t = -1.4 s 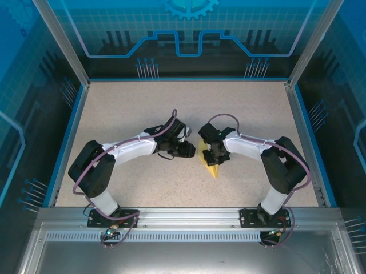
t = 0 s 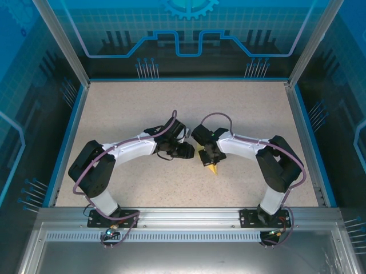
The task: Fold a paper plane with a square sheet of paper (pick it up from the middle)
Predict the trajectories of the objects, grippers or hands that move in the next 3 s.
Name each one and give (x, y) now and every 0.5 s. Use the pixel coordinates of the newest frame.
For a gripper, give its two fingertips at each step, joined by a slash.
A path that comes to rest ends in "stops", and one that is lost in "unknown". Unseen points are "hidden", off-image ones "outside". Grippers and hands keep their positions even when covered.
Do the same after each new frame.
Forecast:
robot's left gripper: (186, 155)/(192, 155) (182, 155)/(189, 155) (176, 148)/(191, 149) (169, 131)/(186, 136) (134, 126)/(153, 128) (122, 122)/(141, 123) (121, 123)/(140, 123)
robot's right gripper: (211, 161)/(211, 161) (210, 161)/(210, 161) (205, 158)/(214, 156) (208, 141)/(225, 135) (235, 127)/(255, 125) (242, 127)/(261, 127) (240, 125)/(259, 124)

